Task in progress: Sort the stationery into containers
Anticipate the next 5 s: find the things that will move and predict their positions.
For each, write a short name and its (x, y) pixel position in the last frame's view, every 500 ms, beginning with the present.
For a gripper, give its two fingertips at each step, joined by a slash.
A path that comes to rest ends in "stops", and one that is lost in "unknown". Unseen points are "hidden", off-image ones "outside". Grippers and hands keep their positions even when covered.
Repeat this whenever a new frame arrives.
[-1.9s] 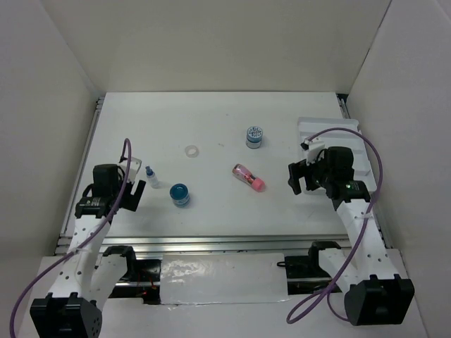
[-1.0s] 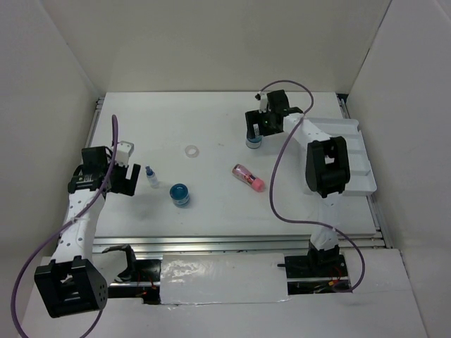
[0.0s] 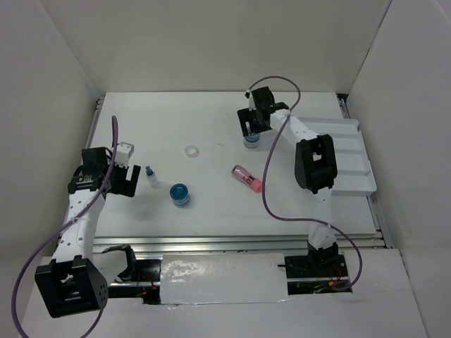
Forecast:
blue jar with patterned lid: (252, 137) (263, 134) (311, 119) (314, 119) (311, 121) stops
robot's left gripper: (111, 181)/(134, 188) (110, 182)/(134, 188) (110, 181)/(134, 187) (109, 182)/(133, 189) (110, 184)/(133, 190) (109, 184)/(133, 191) (109, 185)/(133, 191) (111, 185)/(134, 192) (114, 178)/(137, 188) (137, 177)/(151, 196) (168, 180)/(174, 201)
robot's right gripper: (244, 135)/(261, 130) (252, 134)/(266, 130) (311, 110)/(327, 111) (308, 113)/(324, 114) (304, 116)/(319, 117) (303, 116)/(318, 116) (303, 114)/(318, 114) (301, 119)/(316, 120) (299, 116)/(318, 117) (293, 120)/(312, 122) (287, 138)/(303, 140)

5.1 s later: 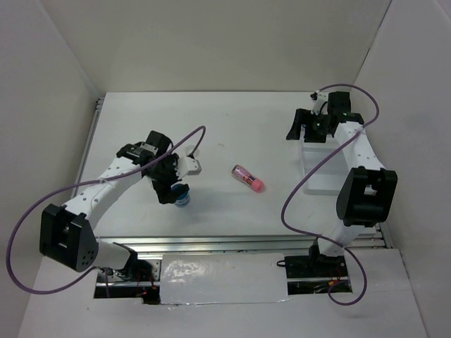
blue jar with patterned lid: (180, 195) (180, 195) (180, 195) (180, 194) (178, 192) (180, 184) (181, 160) (181, 149) (179, 165) stops
robot's left gripper: (169, 181)/(175, 202) (173, 182)/(179, 202) (173, 183)/(177, 203) (172, 183)/(176, 203) (171, 188)/(174, 204) (179, 179)/(184, 194) (178, 139)/(189, 148) (182, 145)/(190, 162) (180, 158)/(189, 178) stops
robot's right gripper: (287, 138)/(303, 140) (285, 140)/(301, 143) (285, 141)/(301, 143) (285, 141)/(301, 143) (285, 142)/(301, 144) (283, 144)/(298, 145) (284, 124)/(296, 122) (249, 126)/(251, 124) (207, 150)/(205, 147) (191, 157)/(192, 157) (188, 163)/(186, 162)

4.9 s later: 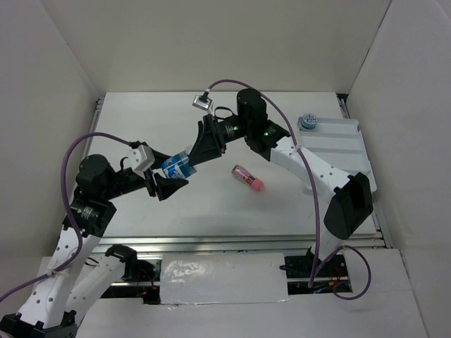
blue jar with patterned lid: (179, 167) (179, 165) (180, 164) (194, 159) (236, 134) (261, 137) (265, 152) stops
robot's left gripper: (180, 159)/(189, 179) (180, 157)/(189, 177) (181, 156)/(190, 176) (176, 153)/(189, 177) (162, 156)/(179, 179) (160, 159)/(178, 176) (152, 167)/(172, 180) (150, 170)/(170, 182) stops
robot's right gripper: (188, 163)/(186, 162) (186, 162)/(184, 162) (185, 162)/(184, 162) (192, 161)/(192, 160) (231, 137)/(237, 133) (273, 140)/(288, 135) (259, 156)/(272, 150) (257, 154)/(272, 148) (255, 150)/(273, 145) stops

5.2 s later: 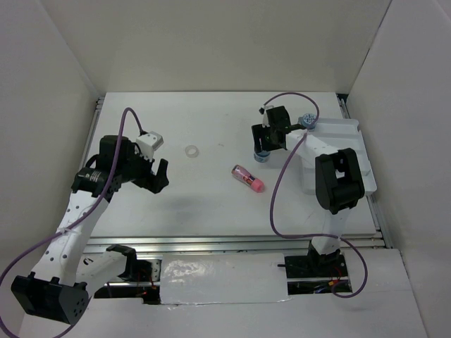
blue jar with patterned lid: (261, 151) (277, 141) (312, 114) (329, 109) (331, 114) (328, 119) (326, 123) stops
robot's right gripper: (256, 150)/(270, 147) (260, 142)/(274, 140) (311, 107)/(327, 110) (326, 103)/(342, 108) (327, 109)/(342, 114) (325, 113)/(339, 118) (322, 119)/(336, 124) (317, 113)/(336, 120) (284, 107)/(303, 98) (241, 185)/(252, 174) (245, 187)/(252, 180)

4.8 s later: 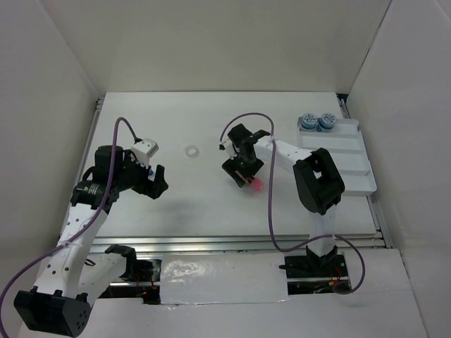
clear tube with pink cap: (248, 177) (256, 169) (262, 161) (258, 170) (249, 169) (241, 167) (239, 166) (243, 168) (239, 172) (242, 181) (243, 189)
robot's left gripper: (147, 174)/(167, 185) (147, 175)/(167, 186) (148, 175)/(168, 186) (149, 176)/(169, 186) (151, 177)/(170, 187) (171, 171)/(189, 180) (212, 160)/(230, 166) (231, 167)/(246, 172) (231, 176)/(240, 181) (233, 184)/(238, 189) (236, 196)/(239, 201)
robot's right gripper: (240, 187)/(252, 175) (247, 183)/(256, 178) (253, 164)/(263, 167) (249, 172)/(262, 179) (249, 163)/(268, 167) (263, 151)/(277, 133) (292, 146)/(313, 136) (304, 145)/(327, 137) (302, 157)/(322, 142) (271, 199)/(276, 172) (250, 207)/(244, 185)

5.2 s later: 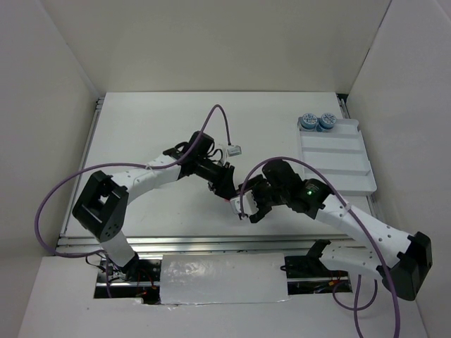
clear tube with pink cap: (241, 192) hidden hidden (323, 184) hidden (326, 178) (327, 180) (327, 180) (329, 180) stops
robot's left gripper: (236, 197)/(239, 201) (235, 197)/(238, 201) (215, 179)/(223, 183) (214, 180)/(222, 185) (214, 180)/(222, 186) (206, 175)/(215, 179) (201, 174)/(211, 178) (189, 166)/(202, 171) (177, 152)/(196, 158) (181, 146)/(200, 153) (181, 149)/(199, 155)
robot's right gripper: (248, 205)/(242, 187) (247, 196)/(243, 183) (298, 186)/(297, 173) (330, 191)/(331, 179) (333, 181)/(334, 169) (331, 179)/(331, 167) (333, 179)/(332, 167) (332, 179)/(332, 163) (316, 148)/(322, 134) (296, 153)/(308, 142) (296, 157)/(307, 148)

